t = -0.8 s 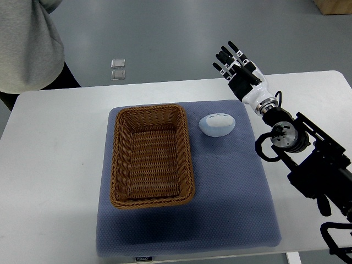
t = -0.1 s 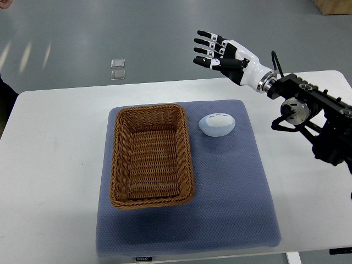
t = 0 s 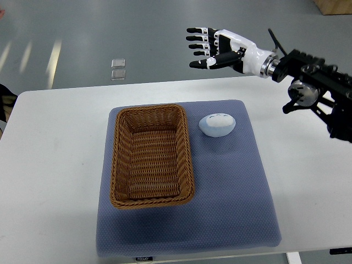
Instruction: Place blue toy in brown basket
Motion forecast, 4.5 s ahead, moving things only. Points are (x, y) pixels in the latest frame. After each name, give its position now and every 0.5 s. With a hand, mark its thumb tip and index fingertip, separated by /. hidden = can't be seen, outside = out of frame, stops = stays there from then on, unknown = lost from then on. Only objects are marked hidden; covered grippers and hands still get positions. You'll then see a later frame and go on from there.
light blue plush toy: (217, 125) (217, 125) (217, 125) (213, 112) (209, 100) (205, 87) (140, 120) (139, 148) (145, 153) (148, 154)
black and white robot hand: (190, 65)/(187, 30) (223, 103)/(199, 77) (217, 131)/(195, 105) (214, 118)/(197, 94) (212, 105)/(199, 82) (209, 91)/(200, 70) (145, 124)/(135, 101) (142, 152)/(133, 131) (136, 120)/(125, 92) (124, 74)/(111, 35)

